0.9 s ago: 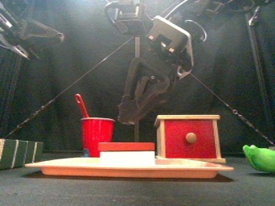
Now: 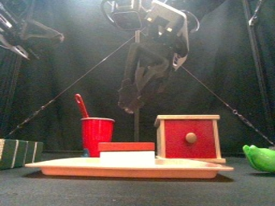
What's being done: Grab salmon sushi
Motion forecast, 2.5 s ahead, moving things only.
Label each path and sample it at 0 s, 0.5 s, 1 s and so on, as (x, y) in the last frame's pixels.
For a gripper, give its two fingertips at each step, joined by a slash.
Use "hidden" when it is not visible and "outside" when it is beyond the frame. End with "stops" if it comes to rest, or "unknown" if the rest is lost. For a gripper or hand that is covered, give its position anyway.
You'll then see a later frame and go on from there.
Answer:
right gripper: (127, 110)/(130, 113) (126, 134)/(129, 133) (127, 160)/(130, 153) (128, 165)/(130, 159) (128, 166)/(130, 161) (128, 165)/(130, 162)

